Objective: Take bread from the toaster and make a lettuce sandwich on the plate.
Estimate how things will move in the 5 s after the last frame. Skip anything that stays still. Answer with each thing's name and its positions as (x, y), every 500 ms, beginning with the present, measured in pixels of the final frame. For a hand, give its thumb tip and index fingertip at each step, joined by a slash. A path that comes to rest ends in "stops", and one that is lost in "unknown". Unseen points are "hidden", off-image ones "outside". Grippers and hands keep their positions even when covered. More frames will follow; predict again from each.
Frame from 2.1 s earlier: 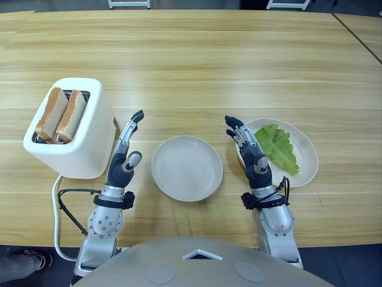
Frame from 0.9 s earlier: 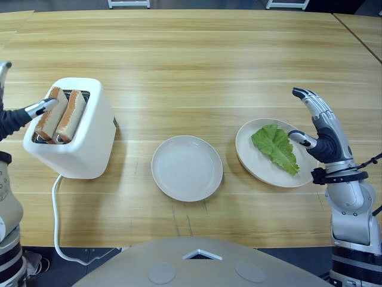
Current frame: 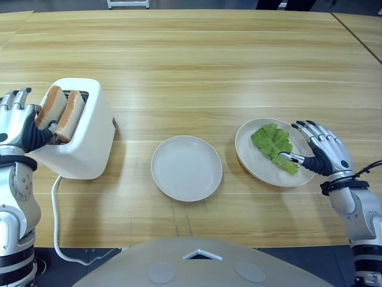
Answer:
slice of white bread: (54, 114) (27, 72) (125, 124) (201, 166) (194, 167) (195, 176) stops
slice of white bread: (72, 120) (72, 120) (72, 120) (72, 120) (72, 120) (72, 120) (72, 120) (71, 118) (68, 112) (44, 60) (106, 96)
green lettuce leaf: (275, 148) (280, 143) (279, 129) (276, 119) (259, 123) (220, 135) (188, 157) (181, 169) (186, 175) (190, 176) (191, 176)
small grey plate: (187, 169) (187, 169) (187, 169) (187, 169) (191, 171) (195, 176) stops
large cream plate: (277, 153) (281, 147) (283, 148) stops
left robot hand: (55, 124)/(40, 109) (22, 71)/(8, 69) (121, 118)/(113, 110) (197, 155)/(194, 142) (188, 154)/(180, 138) (173, 134)/(154, 90) (109, 90)/(67, 33) (81, 113)/(51, 84) (72, 119)/(58, 105) (43, 58)/(22, 41) (104, 89)/(90, 74)
right robot hand: (279, 154)/(292, 125) (288, 166)/(292, 140) (293, 142)/(294, 123) (294, 124)/(292, 109) (277, 125)/(269, 105) (237, 133)/(228, 116) (203, 151)/(193, 137) (198, 165)/(188, 144) (207, 177)/(198, 137) (226, 169)/(224, 127) (228, 197)/(212, 151)

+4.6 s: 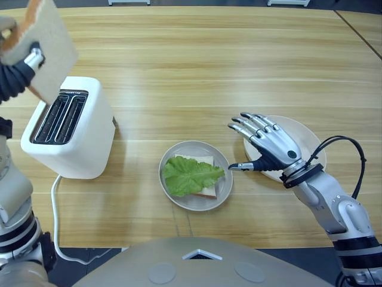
slice of white bread: (195, 176) (195, 176) (195, 176) (192, 173) (187, 166) (187, 166) (186, 163) (175, 117) (173, 102) stops
slice of white bread: (39, 49) (123, 108) (206, 167) (194, 164) (187, 154) (189, 153) (187, 151) (177, 106) (175, 92) stops
green lettuce leaf: (191, 176) (191, 176) (191, 176) (188, 172) (182, 161) (183, 160) (181, 158) (172, 111) (170, 96) stops
small grey plate: (195, 176) (195, 176) (195, 176) (193, 173) (189, 165) (189, 164) (187, 161) (178, 114) (175, 100) stops
left robot hand: (38, 46)/(14, 29) (121, 99)/(110, 85) (204, 152)/(205, 142) (202, 140)/(201, 115) (217, 104)/(213, 42) (180, 176)/(181, 157) (166, 211)/(167, 203) (160, 153)/(162, 147) (177, 160)/(173, 136) (130, 149)/(146, 82) (102, 131)/(131, 68)
right robot hand: (229, 167)/(229, 126) (227, 204)/(208, 158) (226, 240)/(188, 190) (212, 226)/(186, 182) (194, 199)/(177, 163) (216, 206)/(208, 192) (207, 213)/(203, 204) (186, 157)/(186, 150) (188, 146)/(190, 136) (279, 122)/(241, 85) (297, 114)/(248, 70)

